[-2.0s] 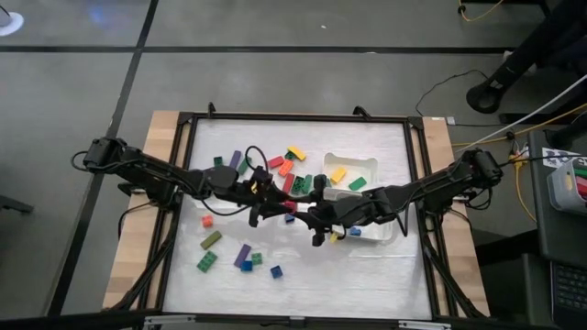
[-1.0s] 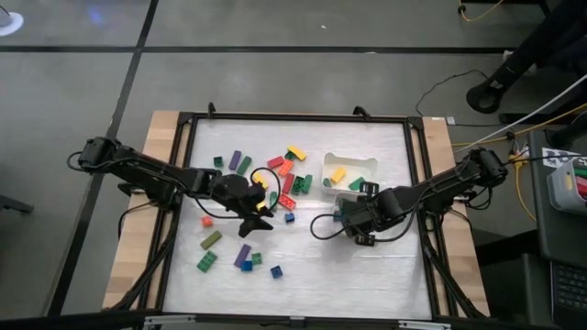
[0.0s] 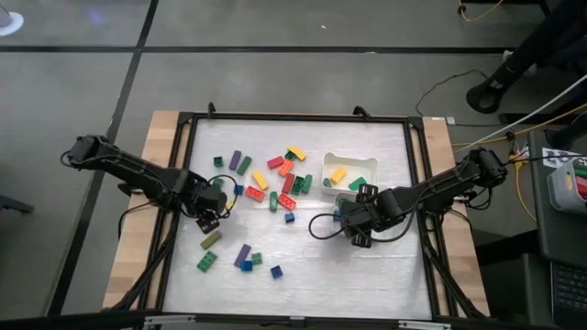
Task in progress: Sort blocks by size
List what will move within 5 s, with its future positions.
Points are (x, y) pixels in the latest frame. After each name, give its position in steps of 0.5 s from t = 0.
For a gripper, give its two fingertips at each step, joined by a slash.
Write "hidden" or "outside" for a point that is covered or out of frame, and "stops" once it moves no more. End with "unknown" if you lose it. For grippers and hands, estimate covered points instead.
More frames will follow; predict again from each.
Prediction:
small orange block: (207, 221) hidden hidden hidden (274, 223) (285, 209) (285, 206) (285, 203) (285, 201) hidden hidden
robot's left gripper: (202, 212)/(208, 221) (204, 215)/(208, 225) (209, 217)/(212, 226) (223, 224)/(226, 230) (280, 224)/(281, 229) (290, 209)/(289, 215) (291, 208)/(289, 214) (291, 203)/(289, 209) (291, 204)/(289, 210) (290, 207)/(289, 217) (290, 207)/(289, 218)
robot's right gripper: (353, 225)/(355, 209) (353, 225)/(355, 209) (350, 226)/(352, 210) (338, 231)/(338, 214) (311, 236)/(307, 219) (288, 227)/(286, 210) (287, 224)/(287, 207) (284, 219)/(285, 201) (283, 208)/(284, 202) (303, 215)/(303, 209) (346, 224)/(345, 217)

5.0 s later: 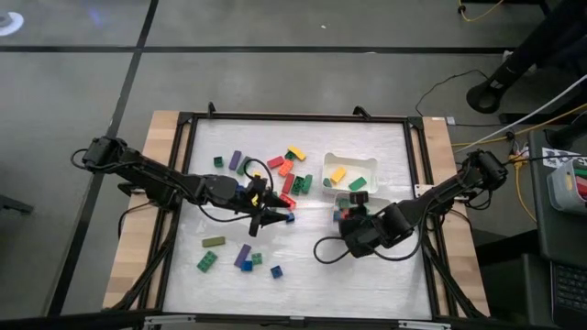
robot's left gripper: (290, 207)/(289, 218) (309, 208)/(309, 219) (344, 201)/(347, 212) (342, 203)/(344, 214) (322, 206)/(324, 217) (294, 214)/(296, 225) (292, 213)/(294, 224) (280, 213)/(284, 224) (282, 217)/(284, 224) (335, 221)/(335, 228) (345, 207)/(345, 216)
robot's right gripper: (346, 224)/(345, 217) (348, 229)/(348, 217) (348, 231)/(347, 214) (348, 233)/(347, 216) (349, 233)/(348, 217) (349, 233)/(348, 217) (349, 233)/(348, 217) (348, 233)/(348, 217) (349, 233)/(348, 217) (359, 233)/(358, 217) (358, 229)/(357, 213)

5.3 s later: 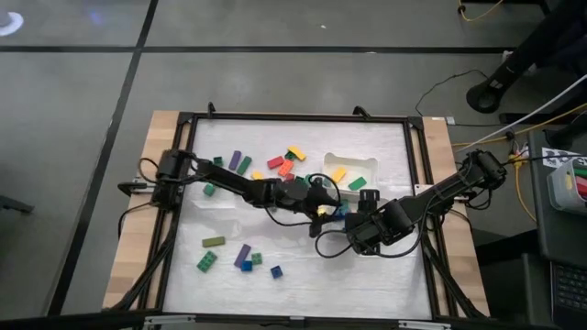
small blue block: (276, 271) (276, 271) hidden hidden hidden hidden (331, 234) (343, 213) (342, 218) (341, 224) (340, 228)
robot's left gripper: (342, 208)/(342, 220) (289, 256)/(285, 267) (280, 270)/(271, 278) (283, 270)/(273, 277) (285, 267)/(276, 274) (299, 260)/(294, 266) (341, 220)/(338, 228) (347, 209)/(345, 218) (343, 203)/(341, 218) (296, 194)/(294, 209) (258, 192)/(256, 206)
robot's right gripper: (357, 229)/(357, 213) (352, 233)/(352, 216) (351, 234)/(351, 217) (350, 234)/(351, 217) (351, 235)/(351, 218) (351, 235)/(351, 218) (355, 233)/(356, 216) (356, 233)/(356, 216) (352, 231)/(353, 214) (309, 220)/(311, 202) (281, 210)/(285, 195)

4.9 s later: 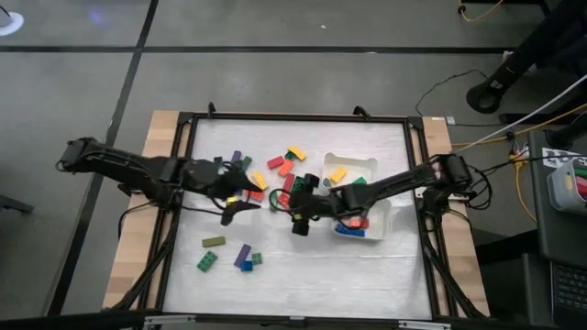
long red studded block: (287, 202) (287, 202) (287, 202) hidden (339, 169) hidden hidden hidden hidden hidden hidden
narrow green block: (273, 201) (273, 201) (273, 201) (273, 201) (273, 201) (273, 201) (273, 200) (273, 199) (272, 198) hidden (318, 172)
long red studded block: (254, 193) (254, 193) (254, 193) (254, 193) hidden hidden hidden hidden (251, 182) (244, 173) (244, 174)
robot's left gripper: (262, 192)/(260, 206) (254, 194)/(253, 207) (254, 195)/(253, 208) (254, 196)/(254, 208) (263, 196)/(266, 207) (271, 194)/(277, 203) (270, 193)/(277, 201) (269, 195)/(278, 203) (269, 197)/(276, 203) (292, 198)/(294, 201) (328, 168)/(330, 172)
robot's right gripper: (285, 210)/(289, 195) (281, 206)/(287, 192) (284, 209)/(289, 199) (294, 203)/(296, 195) (329, 179)/(331, 170) (349, 174)/(351, 164) (354, 178)/(357, 164) (351, 179)/(354, 165) (352, 179)/(355, 165) (358, 176)/(361, 161) (357, 169)/(364, 154)

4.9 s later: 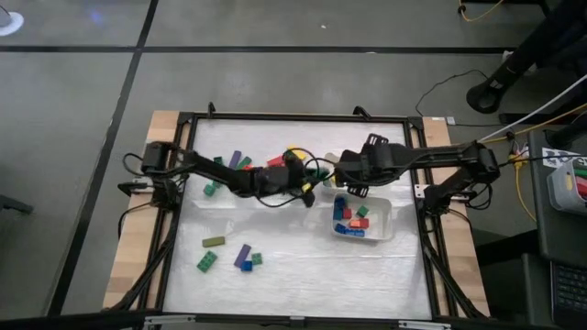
robot's left gripper: (322, 172)/(324, 176) (345, 168)/(347, 174) (314, 169)/(316, 179) (251, 168)/(256, 177) (238, 170)/(244, 179) (238, 173)/(242, 179) (248, 173)/(250, 177) (309, 169)/(311, 173) (332, 171)/(334, 177) (322, 165)/(325, 175) (280, 170)/(283, 179)
robot's right gripper: (358, 169)/(364, 154) (356, 170)/(362, 155) (349, 171)/(356, 156) (336, 177)/(343, 162) (331, 187)/(338, 171) (331, 186)/(337, 171) (331, 186)/(337, 170) (332, 186)/(338, 170) (332, 188)/(337, 171) (332, 188)/(336, 171) (314, 197)/(310, 182)

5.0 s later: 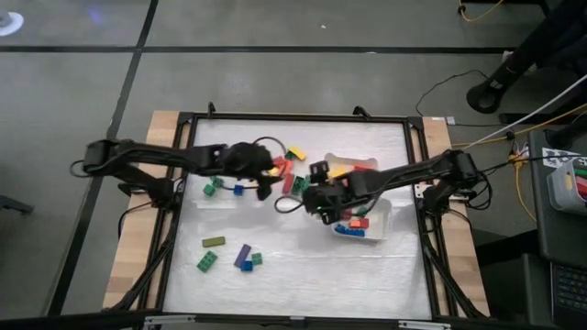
robot's left gripper: (280, 170)/(283, 179) (262, 189)/(263, 198) (263, 190)/(264, 199) (263, 190)/(264, 200) (263, 190)/(264, 200) (263, 190)/(264, 200) (263, 190)/(264, 199) (263, 190)/(264, 199) (263, 190)/(264, 199) (263, 190)/(264, 200) (262, 198)/(263, 207)
robot's right gripper: (314, 197)/(310, 182) (308, 194)/(302, 181) (309, 192)/(305, 182) (307, 203)/(305, 196) (305, 207)/(302, 199) (305, 206)/(301, 199) (302, 208)/(298, 198) (304, 213)/(299, 203) (311, 224)/(305, 214) (310, 223)/(308, 219) (313, 210)/(311, 205)

